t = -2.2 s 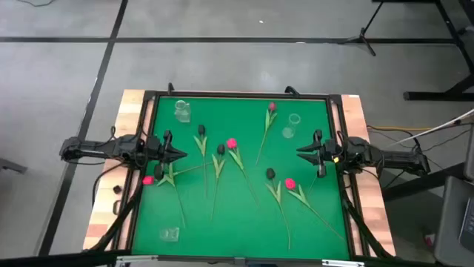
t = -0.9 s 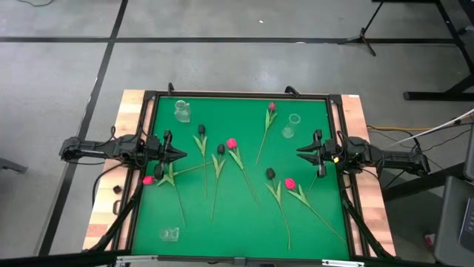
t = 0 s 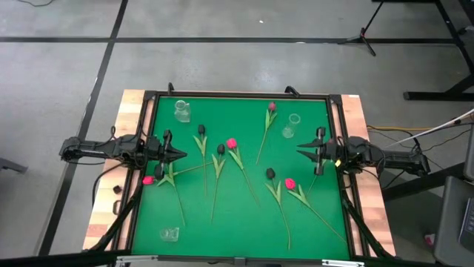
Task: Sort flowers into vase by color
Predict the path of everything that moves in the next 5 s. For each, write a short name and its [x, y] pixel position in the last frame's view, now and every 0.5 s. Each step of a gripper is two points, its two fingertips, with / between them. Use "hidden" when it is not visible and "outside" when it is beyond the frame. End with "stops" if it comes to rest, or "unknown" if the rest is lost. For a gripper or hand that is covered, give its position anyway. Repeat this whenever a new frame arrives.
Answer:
robot's left gripper: [187, 155]/[187, 155] [186, 146]/[186, 146] [187, 146]/[187, 146] [185, 152]/[185, 152] [177, 156]/[177, 156] [173, 139]/[173, 139] [177, 146]/[177, 146] [178, 145]/[177, 147] [175, 143]/[174, 145] [172, 146]/[170, 150] [190, 152]/[186, 159]
robot's right gripper: [297, 151]/[297, 147] [297, 149]/[297, 145] [298, 145]/[298, 141] [298, 146]/[298, 143] [299, 145]/[299, 142] [301, 136]/[302, 133] [289, 161]/[291, 153] [287, 181]/[291, 173] [286, 180]/[290, 172] [288, 187]/[292, 179] [275, 178]/[279, 169]

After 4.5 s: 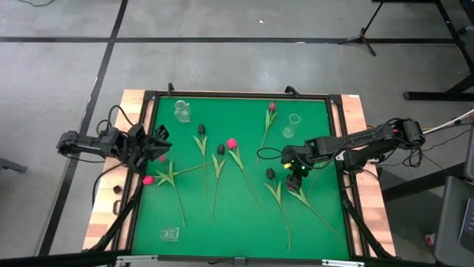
black tulip: [278, 200] [278, 200] [278, 200] [278, 200] [280, 200] [285, 192] [293, 167] [303, 133] [313, 100] [311, 97] [305, 102]
robot's left gripper: [172, 146]/[170, 150] [190, 152]/[186, 159] [197, 145]/[197, 151] [197, 146]/[197, 153] [197, 147]/[197, 153] [197, 146]/[197, 153] [197, 145]/[197, 151] stops
robot's right gripper: [288, 187]/[292, 179] [275, 178]/[279, 169] [278, 180]/[285, 172] [272, 186]/[279, 177] [271, 185]/[278, 178] [273, 179]/[273, 178] [273, 132]/[273, 132] [307, 89]/[307, 89] [322, 81]/[323, 81] [315, 87]/[315, 87] [307, 95]/[309, 93]

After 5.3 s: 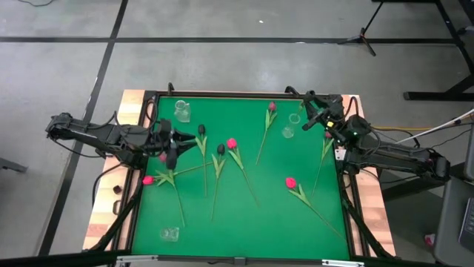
black tulip: [303, 104] [301, 105] [295, 105] [291, 100] stops
robot's right gripper: [304, 97]/[310, 93] [303, 96]/[312, 90] [300, 104]/[312, 94] [302, 138]/[308, 128] [288, 167]/[291, 156] [262, 171]/[269, 159] [235, 167]/[246, 157] [227, 166]/[239, 158] [218, 165]/[230, 158] [218, 160]/[230, 155] [211, 168]/[223, 162]

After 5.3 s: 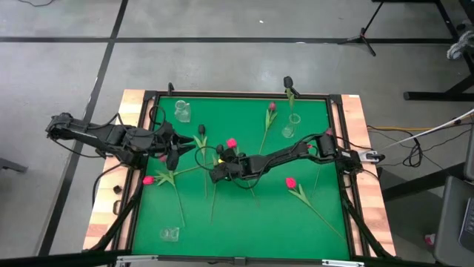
black tulip: [217, 176] [224, 172] [227, 165] [235, 140] [270, 126] [306, 111] [320, 99] [318, 92] [313, 91] [304, 96] [300, 100]
robot's right gripper: [216, 165]/[223, 161] [221, 164]/[221, 164] [220, 156]/[220, 155] [229, 128]/[229, 128] [286, 100]/[287, 100] [311, 102]/[311, 102] [326, 96]/[326, 96] [322, 88]/[322, 88] [312, 89]/[312, 89] [309, 89]/[313, 87] [308, 90]/[318, 85]

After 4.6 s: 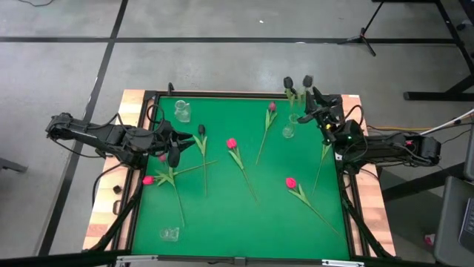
robot's right gripper: [307, 90]/[313, 87] [309, 90]/[319, 85] [273, 124]/[280, 113] [239, 141]/[248, 132] [211, 153]/[220, 144] [202, 158]/[210, 150] [200, 161]/[208, 154] [200, 160]/[208, 153] [200, 160]/[208, 153] [208, 157]/[209, 156] [208, 156]/[208, 156]

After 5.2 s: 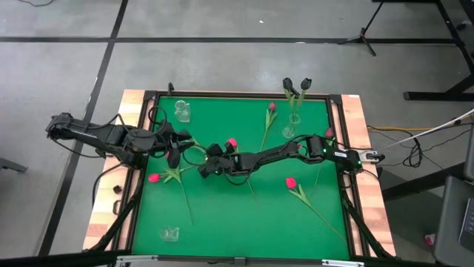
black tulip: [204, 152] [208, 139] [235, 128] [251, 120] [268, 111] [280, 108] [277, 124] [269, 128] [261, 132] [254, 136] [248, 138]
robot's left gripper: [192, 138]/[194, 143] [192, 138]/[194, 143] [191, 138]/[194, 143] [191, 135]/[193, 141] [190, 133]/[193, 139] [192, 130]/[195, 136] [207, 128]/[211, 132] [209, 123]/[212, 127] [235, 129]/[236, 135] [253, 135]/[253, 141] [250, 137]/[250, 145]
robot's right gripper: [206, 153]/[206, 153] [208, 139]/[208, 139] [239, 131]/[239, 131] [268, 117]/[268, 117] [279, 113]/[279, 113] [281, 116]/[281, 116] [278, 127]/[278, 127] [274, 131]/[274, 131] [274, 131]/[274, 131] [257, 139]/[257, 139] [251, 140]/[251, 140]

